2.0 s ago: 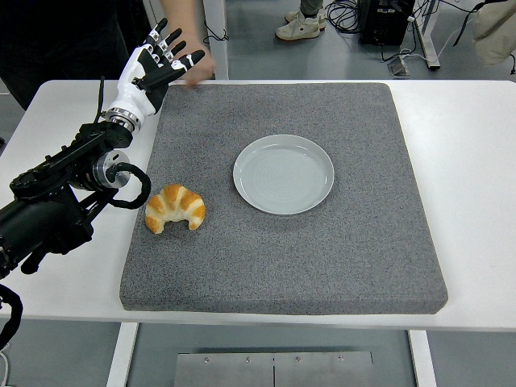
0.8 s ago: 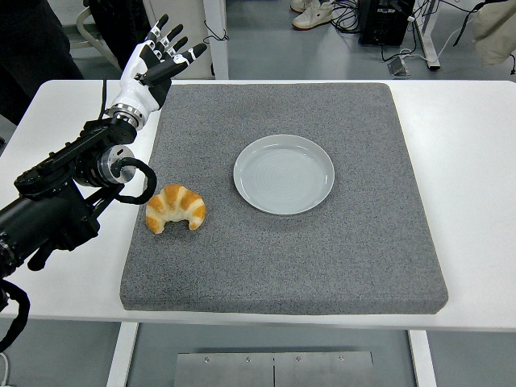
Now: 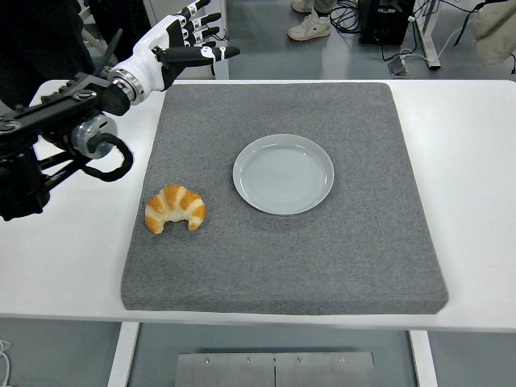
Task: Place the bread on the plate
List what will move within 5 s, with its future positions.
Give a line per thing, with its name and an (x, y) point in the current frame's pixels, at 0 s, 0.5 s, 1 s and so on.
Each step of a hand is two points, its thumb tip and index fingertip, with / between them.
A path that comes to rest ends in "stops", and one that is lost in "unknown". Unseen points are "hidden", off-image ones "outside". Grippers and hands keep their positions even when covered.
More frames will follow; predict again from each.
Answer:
croissant bread: (175, 207) (175, 207) (175, 207) (175, 207) (175, 207) (175, 207) (175, 207) (175, 207) (171, 189) (153, 116) (169, 64)
black and white robot hand: (239, 51)/(209, 1) (209, 120)/(208, 50) (181, 178)/(204, 104) (172, 214)/(201, 141) (171, 226)/(198, 156) (175, 227)/(199, 160) (188, 224)/(203, 168) (188, 222)/(201, 189) (179, 200)/(194, 175) (163, 128)/(177, 99) (179, 77)/(195, 47)

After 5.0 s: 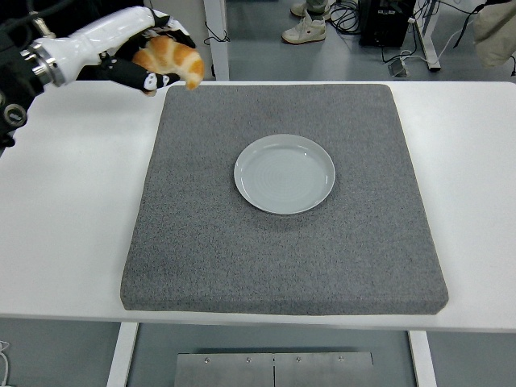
croissant bread: (169, 64) (270, 84) (284, 134) (287, 161) (280, 170) stops
black and white robot hand: (179, 77)/(195, 47) (278, 98)/(296, 72) (292, 147)/(310, 124) (295, 173)/(312, 152) (288, 181)/(305, 160) (284, 181)/(300, 159) (284, 180)/(299, 158) (284, 181)/(302, 155) (284, 183)/(304, 151) (282, 184)/(304, 138) (282, 180)/(298, 111)

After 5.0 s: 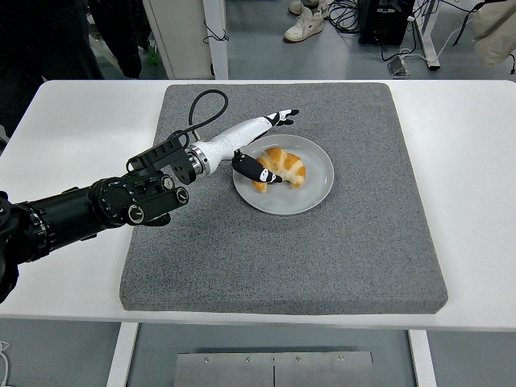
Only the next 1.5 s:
black and white robot hand: (282, 180)/(298, 111) (286, 123)/(283, 49) (256, 61)/(234, 10) (214, 36)/(178, 1)

